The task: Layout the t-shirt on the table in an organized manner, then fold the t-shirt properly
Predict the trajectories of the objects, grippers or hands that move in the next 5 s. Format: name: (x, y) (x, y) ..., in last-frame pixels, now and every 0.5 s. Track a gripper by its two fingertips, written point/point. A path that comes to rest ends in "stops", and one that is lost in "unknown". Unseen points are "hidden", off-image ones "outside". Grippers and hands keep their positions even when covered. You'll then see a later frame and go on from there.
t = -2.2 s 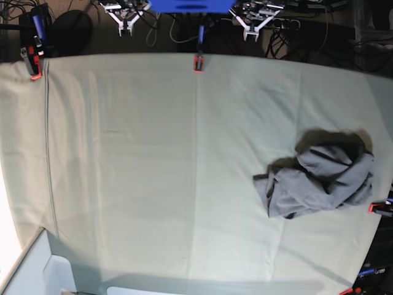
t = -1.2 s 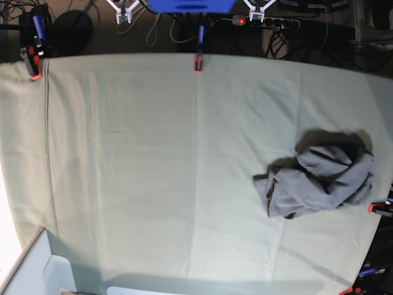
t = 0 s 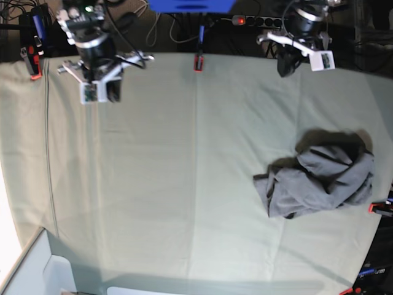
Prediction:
grey t-shirt: (318, 181) (318, 181) (318, 181) (318, 181) (318, 181) (300, 176) (252, 164) (216, 157) (205, 154) stops
robot's left gripper: (284, 73)/(283, 73) (316, 91)/(301, 95) (300, 145)/(286, 152) (289, 170)/(268, 181) (288, 173)/(274, 180) (254, 197)/(253, 198) (141, 160)/(140, 159) (122, 157)/(107, 147) (263, 185)/(245, 187) (325, 170)/(304, 180) (308, 172)/(300, 176)
robot's right gripper: (119, 98)/(118, 98) (206, 123)/(190, 130) (193, 111)/(177, 117) (169, 107)/(153, 112) (164, 108)/(148, 113) (137, 113)/(122, 116) (68, 120)/(53, 118) (60, 119)/(46, 117) (71, 117)/(57, 115) (82, 119)/(67, 117) (81, 118)/(66, 117)

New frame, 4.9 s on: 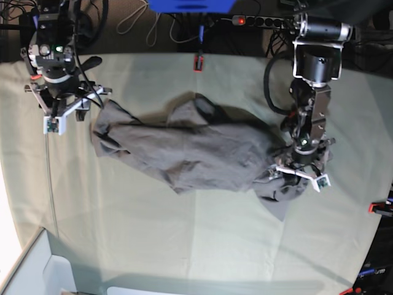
grey t-shirt: (203, 154) (203, 154) (187, 165) (184, 175) (229, 185) (263, 181) (210, 178) (202, 165) (196, 154) (193, 150) (193, 149)
robot's left gripper: (313, 170)/(295, 179) (303, 207)/(302, 207) (196, 246)/(195, 246) (213, 282)/(212, 282) outside outside (128, 235)/(103, 226) (148, 220)/(110, 203) (127, 157)/(101, 138) (182, 187)/(152, 179) (269, 212)/(245, 218)
robot's right gripper: (82, 118)/(67, 117) (80, 119)/(66, 117) (34, 113)/(21, 108) (20, 108)/(8, 102) (23, 108)/(11, 103) (24, 110)/(11, 105) (22, 111)/(10, 105) (23, 114)/(10, 108) (23, 114)/(11, 109) (22, 118)/(10, 112) (38, 121)/(24, 117)

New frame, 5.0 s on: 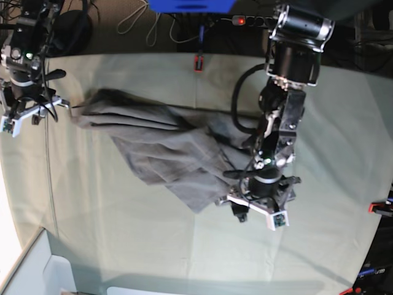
grey t-shirt: (193, 149) (193, 149) (193, 149) (194, 149) (200, 143) (209, 129) (210, 128) (209, 128) (204, 128) (192, 129) (191, 131)
robot's left gripper: (269, 211)/(244, 218) (265, 188)/(243, 196) (253, 197)/(247, 199) (263, 207)/(263, 207) (315, 136)/(314, 137) (333, 107)/(332, 108) (332, 112)/(331, 112) (331, 116)/(326, 120) (339, 158)/(325, 168) (280, 163)/(264, 170) (268, 169)/(267, 169)
robot's right gripper: (38, 121)/(25, 117) (38, 124)/(25, 119) (37, 124)/(24, 119) (33, 136)/(20, 131) (81, 150)/(65, 148) (158, 136)/(136, 141) (169, 111)/(147, 118) (156, 105)/(155, 105) (138, 110)/(137, 110) (109, 120)/(108, 120) (103, 121)/(102, 122)

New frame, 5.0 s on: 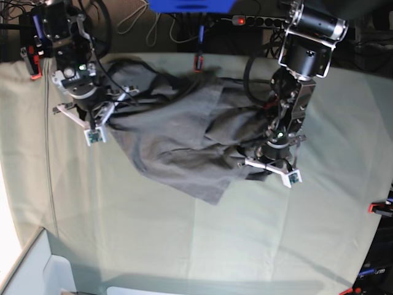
grey t-shirt: (190, 129) (200, 161) (206, 243) (180, 279) (195, 248) (204, 190) (204, 174) stops
robot's left gripper: (268, 168)/(267, 169) (316, 224)/(316, 225) outside outside (341, 231)/(340, 231) (339, 129)/(338, 130) (350, 137)/(350, 138) (358, 145)/(357, 145) (356, 140)/(356, 141) stops
robot's right gripper: (106, 121)/(104, 121) (75, 182)/(74, 182) outside outside (73, 224)/(72, 224) (69, 132)/(67, 133) (62, 100)/(60, 100) (76, 99)/(75, 99) (141, 124)/(124, 130) (147, 115)/(133, 119) (126, 116)/(125, 116)

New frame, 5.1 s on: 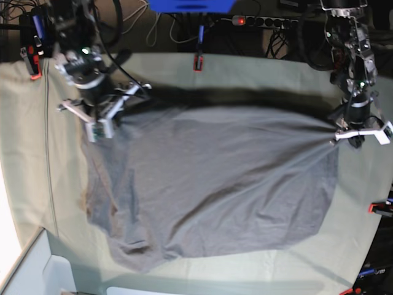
grey t-shirt: (204, 176) (202, 171) (202, 169) (204, 167) stops
robot's left gripper: (357, 144)/(356, 145) (360, 155)/(359, 156) (357, 142)/(357, 143) (353, 124)/(353, 125) (353, 125)/(353, 126) (353, 125)/(352, 125) (352, 127)/(352, 128) (340, 129)/(332, 137) (349, 108)/(336, 119) (350, 94)/(339, 107) (339, 109)/(327, 121)
robot's right gripper: (117, 124)/(116, 124) (122, 88)/(120, 88) (96, 66)/(94, 66) (107, 82)/(106, 82) (128, 77)/(110, 81) (126, 74)/(108, 78) (95, 77)/(94, 78) (91, 73)/(90, 73) stops

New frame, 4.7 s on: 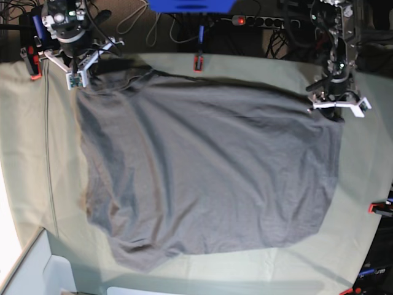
grey t-shirt: (204, 164) (204, 164) (204, 164) (207, 163) (209, 161) (211, 156) (213, 150) (212, 153) (211, 164) (210, 176) (210, 179)
robot's left gripper: (339, 105)/(328, 116) (338, 112)/(328, 122) (332, 121)/(331, 122) (356, 98)/(356, 99) (366, 99)/(366, 99) (374, 100)/(373, 101) (385, 98)/(384, 98) (377, 100)/(377, 100) (380, 123)/(380, 123) (374, 150)/(373, 150) (369, 166)/(368, 167)
robot's right gripper: (91, 74)/(90, 74) (91, 74)/(89, 74) (91, 74)/(89, 74) (90, 78)/(88, 79) (90, 75)/(88, 75) (108, 58)/(106, 59) (116, 49)/(115, 49) (116, 54)/(114, 55) (106, 104)/(105, 104) (104, 153)/(103, 154) (104, 161)/(102, 161)

